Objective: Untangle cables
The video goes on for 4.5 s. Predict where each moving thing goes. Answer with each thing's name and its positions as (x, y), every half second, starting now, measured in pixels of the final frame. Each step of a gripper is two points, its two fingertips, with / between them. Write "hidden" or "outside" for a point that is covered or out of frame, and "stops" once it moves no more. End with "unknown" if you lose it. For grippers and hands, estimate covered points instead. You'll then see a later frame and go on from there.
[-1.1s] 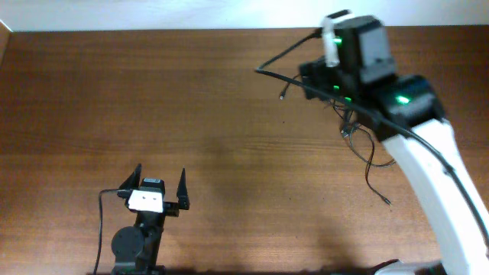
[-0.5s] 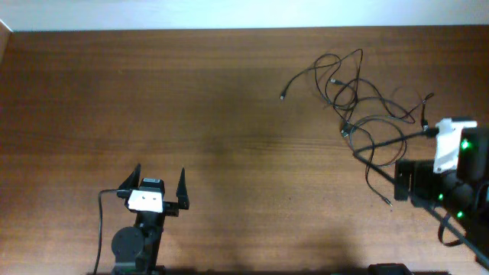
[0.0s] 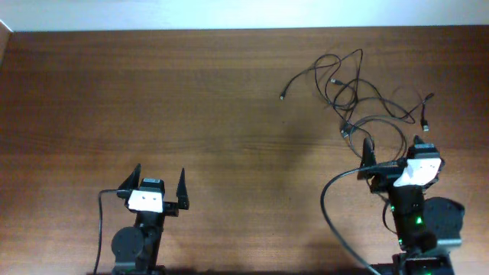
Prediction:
robot's right gripper: (367, 140)/(413, 137) (363, 155)/(410, 150) (350, 168)/(391, 163) stops

